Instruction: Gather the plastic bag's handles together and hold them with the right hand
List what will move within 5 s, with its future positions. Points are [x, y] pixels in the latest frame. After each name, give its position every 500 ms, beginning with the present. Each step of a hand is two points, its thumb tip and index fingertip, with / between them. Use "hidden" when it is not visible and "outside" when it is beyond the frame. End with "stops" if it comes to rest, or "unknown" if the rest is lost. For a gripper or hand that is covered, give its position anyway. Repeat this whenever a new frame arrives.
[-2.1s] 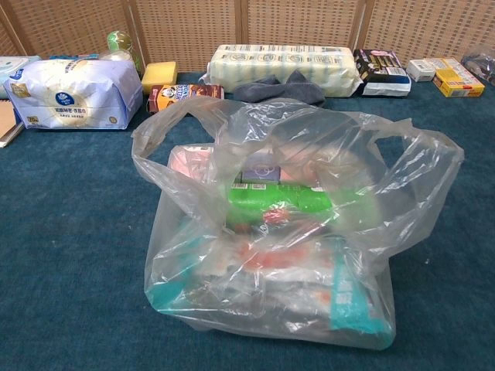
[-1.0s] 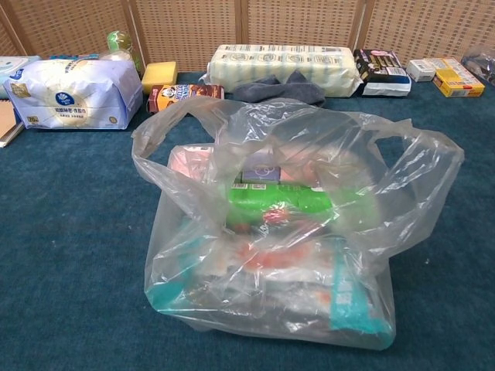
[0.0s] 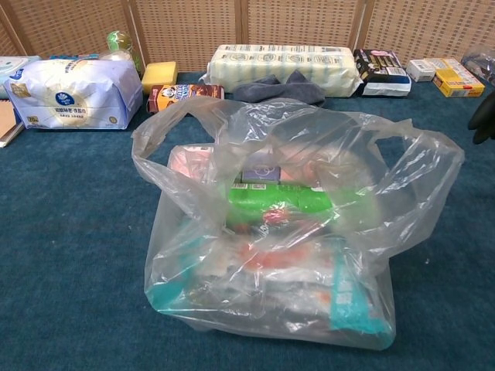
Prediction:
translucent plastic bag with groceries: [283, 223] [281, 222] [275, 221] [274, 216] [275, 206] [278, 189] [289, 166] [283, 178] [276, 190] [280, 178] [283, 172]
right robot hand: [493, 153]/[469, 127] [446, 171]/[403, 143] [397, 171]/[356, 155] [375, 128]/[328, 125] [352, 54]/[298, 39] [371, 4]/[340, 8] [412, 0]/[386, 0] [371, 2]/[337, 0] [340, 2]/[302, 0] [382, 0]/[345, 0] [409, 0]/[366, 0]

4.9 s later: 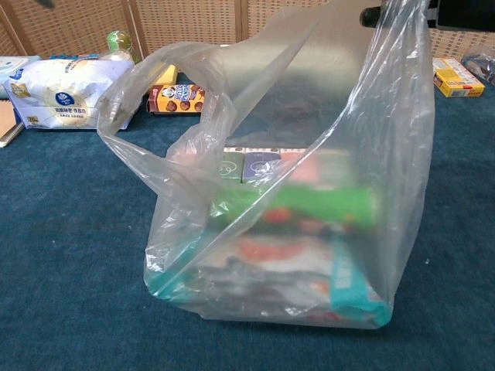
translucent plastic bag with groceries: [283, 172] [282, 172] [291, 166] [288, 160] [284, 161] [286, 164] [285, 167] [282, 169] [281, 169] [278, 170] [276, 170]
left robot hand: outside [102, 100]/[166, 12] [203, 94]/[256, 30] [207, 2]/[259, 0] outside outside outside outside outside outside outside
right robot hand: [410, 0]/[367, 0] [404, 0]/[362, 0] [414, 0]/[371, 0] [414, 0]/[371, 0] [408, 0]/[365, 0] [396, 0]/[352, 0] [370, 0]/[319, 0] [342, 0]/[285, 0] [336, 0]/[277, 0] [307, 0]/[245, 0] [295, 0]/[232, 0]

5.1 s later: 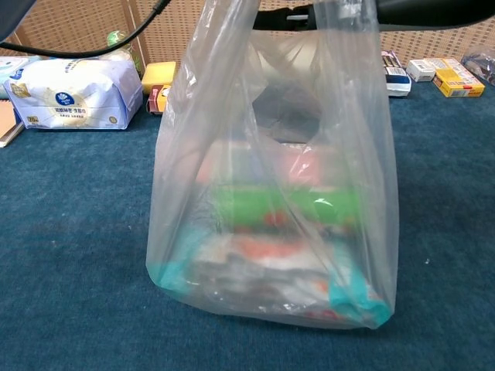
translucent plastic bag with groceries: [275, 170] [272, 172] [271, 172] [270, 175] [268, 176] [267, 176] [267, 176] [268, 176] [272, 174] [277, 174] [278, 173]
right robot hand: [294, 0]/[230, 0] [265, 0]/[201, 0] [261, 0]/[197, 0] [259, 0]/[197, 0] [253, 0]/[193, 0] [244, 0]/[184, 0] [245, 0]/[193, 0] [254, 0]/[224, 0] [272, 0]/[249, 0] [289, 0]/[265, 0] [295, 0]/[273, 0]

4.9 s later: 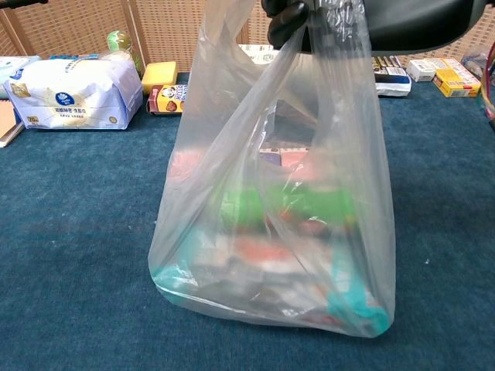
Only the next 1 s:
translucent plastic bag with groceries: [278, 174] [275, 167] [289, 130]

